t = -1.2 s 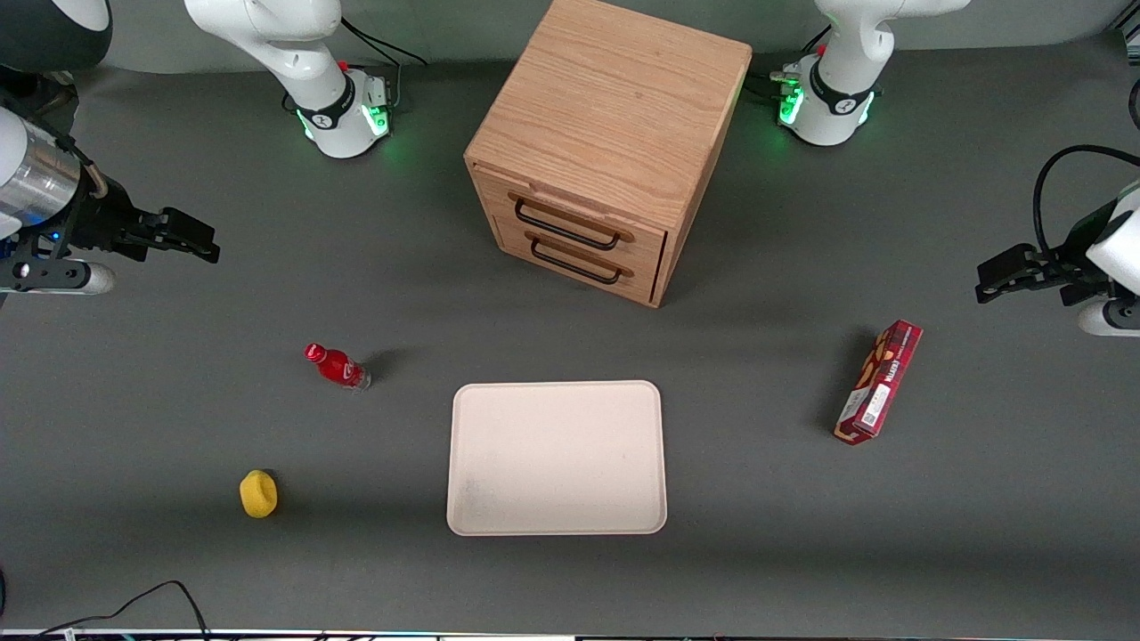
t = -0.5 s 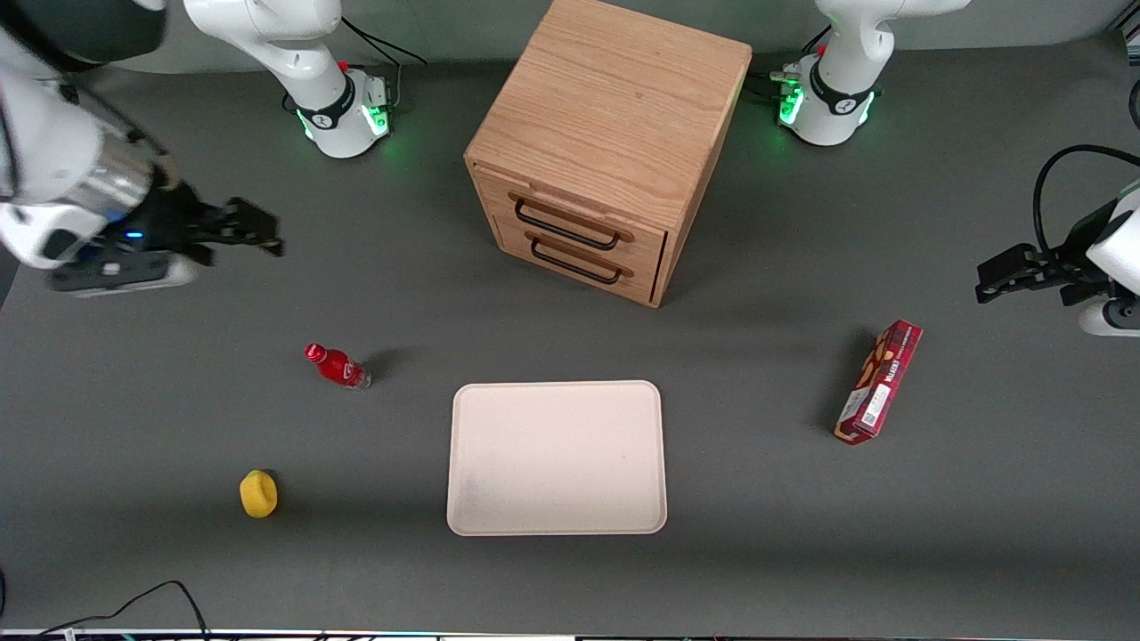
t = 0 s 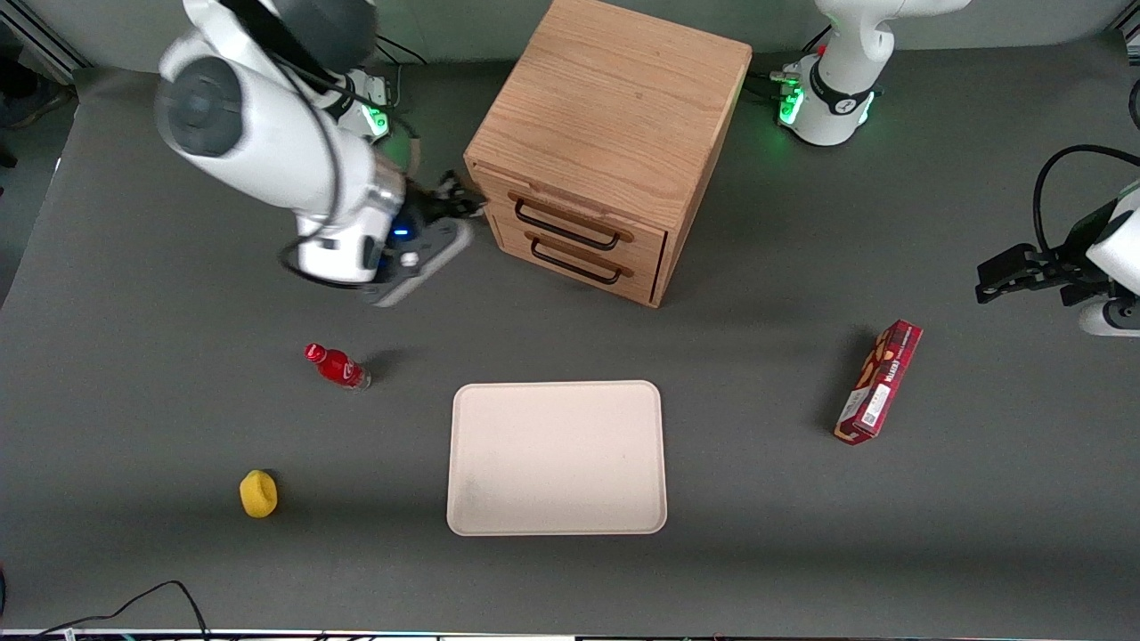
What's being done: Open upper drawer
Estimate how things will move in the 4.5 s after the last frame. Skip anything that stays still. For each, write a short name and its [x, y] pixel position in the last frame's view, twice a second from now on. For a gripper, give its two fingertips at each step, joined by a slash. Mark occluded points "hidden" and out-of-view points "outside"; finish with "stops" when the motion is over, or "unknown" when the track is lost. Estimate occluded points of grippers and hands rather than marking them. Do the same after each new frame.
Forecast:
wooden upper drawer with black handle: [602, 153] [602, 153] [602, 153] [599, 159] [585, 188] [572, 216] [559, 243] [546, 270] [541, 280] [541, 280]
left gripper: [484, 207]/[458, 180] [524, 211]/[498, 188] [563, 216]/[539, 197] [588, 225]/[564, 209] [563, 253]/[538, 238] [539, 280]/[512, 266] [516, 302]/[490, 288] [492, 324]/[467, 310] [478, 333]/[453, 318] [373, 311]/[359, 282]

